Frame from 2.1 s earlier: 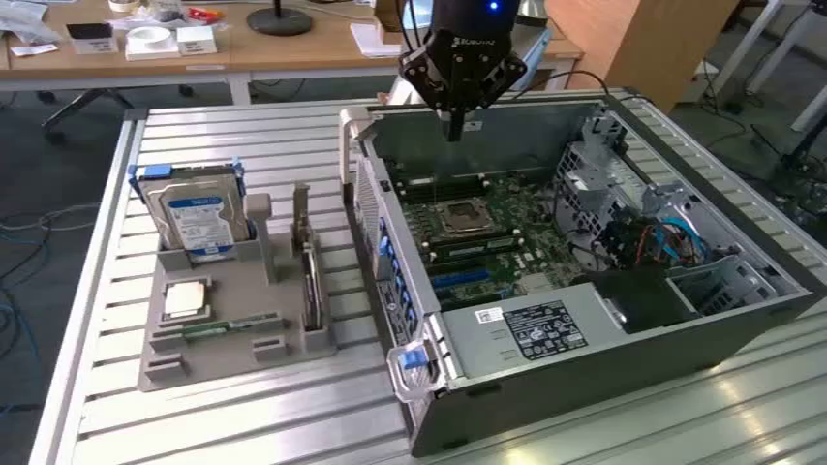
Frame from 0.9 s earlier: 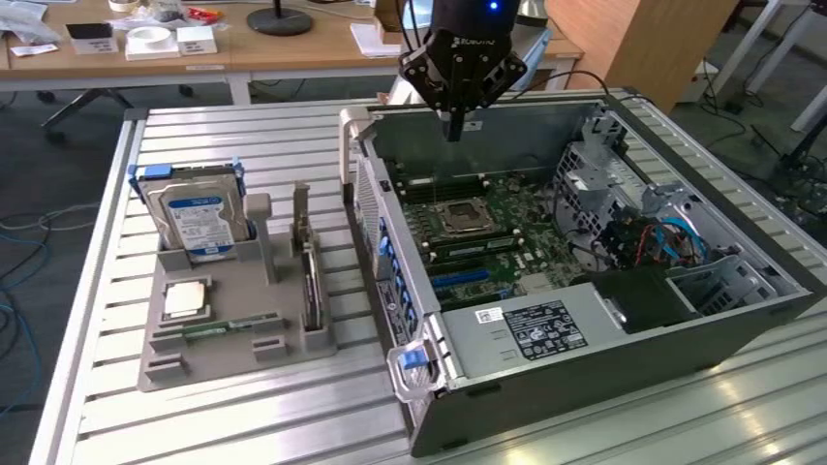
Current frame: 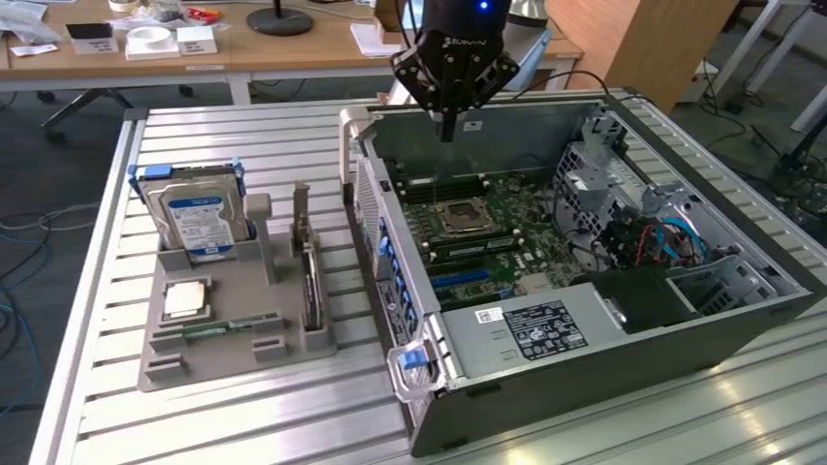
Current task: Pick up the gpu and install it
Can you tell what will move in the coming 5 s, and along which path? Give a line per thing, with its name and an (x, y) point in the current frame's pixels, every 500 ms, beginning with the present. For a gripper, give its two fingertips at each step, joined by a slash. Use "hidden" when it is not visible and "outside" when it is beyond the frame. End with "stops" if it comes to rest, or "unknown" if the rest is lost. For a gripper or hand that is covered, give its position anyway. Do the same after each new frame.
gripper: (443, 136)/(442, 136) (439, 137)/(439, 137) (434, 137)/(434, 137) (429, 138)/(428, 138) (426, 138)/(425, 138) (424, 138)/(423, 138) (422, 138)/(422, 138) (421, 138)/(420, 138) (413, 139)/(413, 139) stops

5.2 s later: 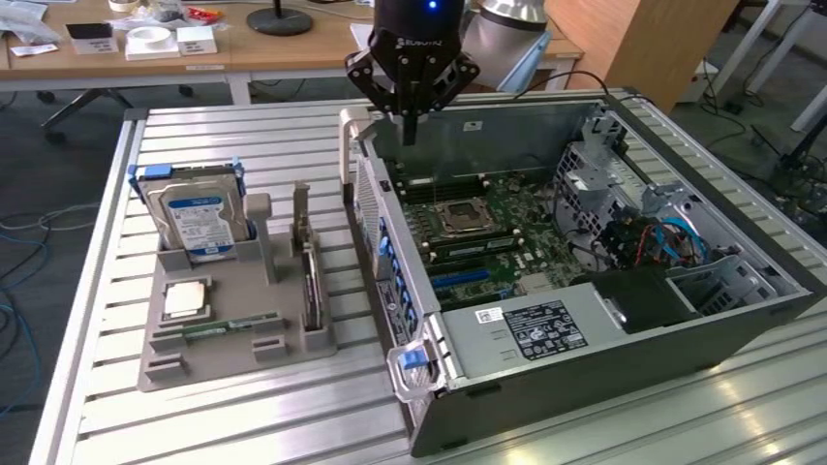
gripper: (405, 140)/(405, 140) (400, 140)/(400, 140) (396, 141)/(395, 141) (392, 141)/(391, 141) stops

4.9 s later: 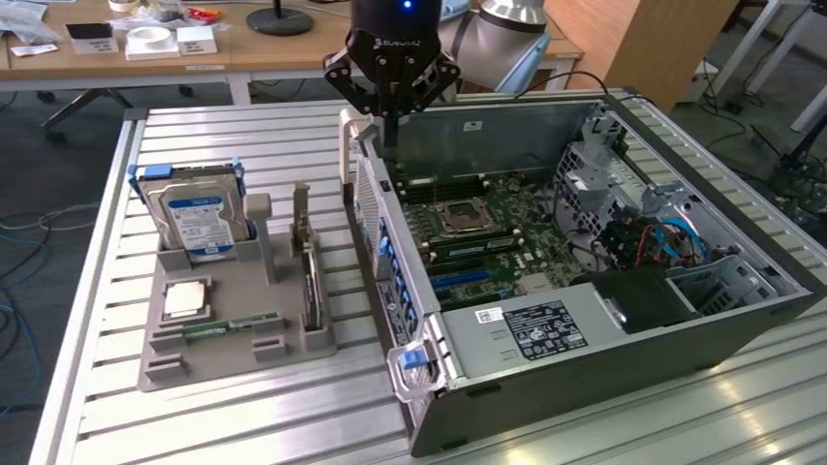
gripper: (387, 142)/(387, 142) (385, 142)/(385, 142) (385, 142)/(384, 142) (384, 142)/(383, 142) (384, 142)/(383, 142) (380, 142)/(379, 142) (371, 143)/(371, 143) (364, 144)/(363, 144) stops

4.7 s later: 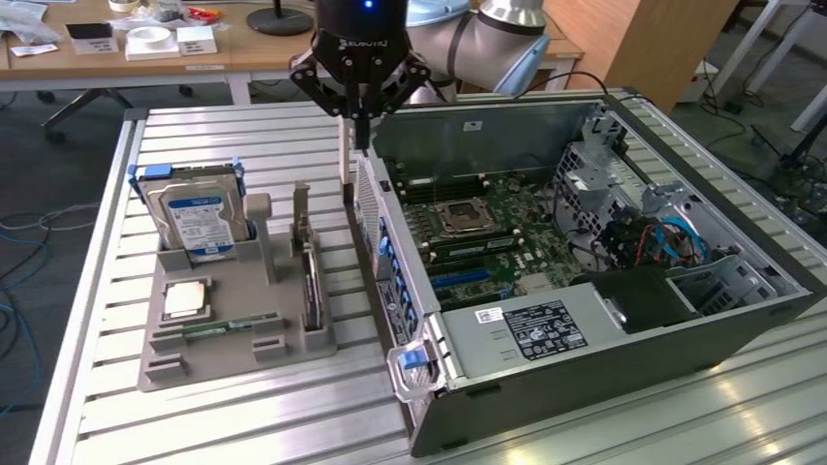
gripper: (360, 144)/(360, 144) (358, 144)/(358, 144) (358, 144)/(357, 144) (356, 145)/(355, 145) (355, 145)/(354, 145) (355, 145)/(354, 145) (355, 145)/(354, 145) (350, 145)/(350, 145) stops

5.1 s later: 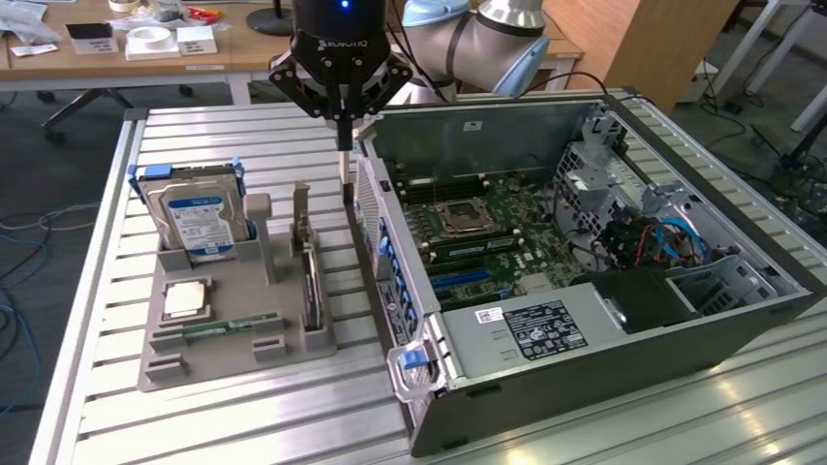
gripper: (344, 146)/(343, 146) (344, 146)/(343, 146) (341, 146)/(341, 146) (341, 146)/(340, 146) (340, 146)/(340, 146) (335, 147)/(335, 147) (323, 148)/(323, 148) (310, 149)/(310, 149) (300, 150)/(299, 150) (292, 151)/(292, 151) (292, 154)/(291, 154)

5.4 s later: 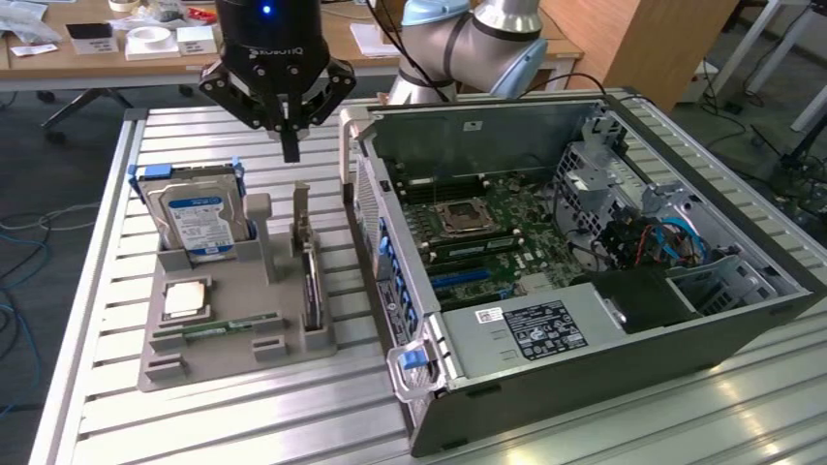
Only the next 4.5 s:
gripper: (292, 157)/(291, 158) (292, 163)/(291, 163) (292, 168)/(291, 168) (292, 169)/(291, 169) (292, 169)/(291, 169) (292, 170)/(292, 170) (293, 173)/(292, 173) (293, 177)/(293, 177) (294, 182)/(293, 182) (295, 185)/(294, 185)

